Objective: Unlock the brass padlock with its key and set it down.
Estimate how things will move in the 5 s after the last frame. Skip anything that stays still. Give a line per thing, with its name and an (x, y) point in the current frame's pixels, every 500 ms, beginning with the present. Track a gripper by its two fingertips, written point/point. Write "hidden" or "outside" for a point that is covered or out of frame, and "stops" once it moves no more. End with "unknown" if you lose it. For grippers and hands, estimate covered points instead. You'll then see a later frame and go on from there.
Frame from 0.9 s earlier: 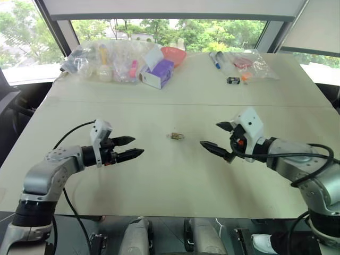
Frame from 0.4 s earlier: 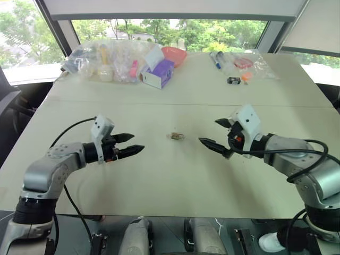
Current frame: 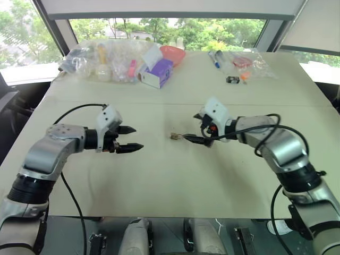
brass padlock: (177, 136) (176, 136) (176, 135) (178, 138) (180, 136) (181, 126) (181, 116) stops
small silver key: (169, 136) (169, 136) (168, 134) (172, 137) (173, 136) (173, 126) (172, 114) (171, 110) hidden hidden hidden
left gripper: (137, 131)/(144, 146) (144, 133)/(152, 149) (142, 132)/(151, 147) (142, 130)/(152, 145) (143, 128)/(152, 142) (146, 121)/(155, 132) (160, 110)/(168, 122) (168, 107)/(174, 114) (172, 110)/(174, 112) (173, 113)/(176, 114) (172, 109)/(177, 114)
right gripper: (193, 116)/(182, 136) (178, 124)/(171, 142) (171, 131)/(168, 137) (175, 131)/(173, 140) (179, 126)/(174, 141) (178, 121)/(175, 129) (178, 111)/(177, 119) stops

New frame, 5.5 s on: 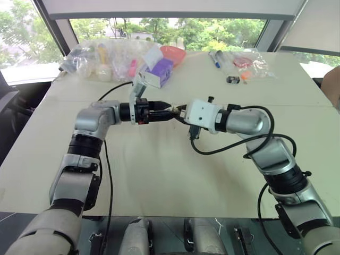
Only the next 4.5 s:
brass padlock: (179, 113) (179, 113) (178, 113) (177, 113) (175, 112) (174, 113) (175, 112) (175, 113) (174, 116) (188, 139)
left gripper: (172, 105)/(177, 114) (173, 107)/(178, 113) (175, 108)/(179, 113) (173, 108)/(177, 112) (170, 107)/(175, 112) (168, 109)/(173, 113) (169, 107)/(174, 111) (170, 106)/(175, 111) (170, 109)/(174, 113) (188, 134)/(192, 137)
right gripper: (176, 107)/(174, 117) (176, 107)/(174, 117) (175, 103)/(172, 122) (182, 99)/(173, 118) (190, 94)/(175, 113) (195, 96)/(177, 112) (195, 95)/(177, 113) (196, 97)/(178, 114) (211, 113)/(195, 130) (214, 136)/(200, 157)

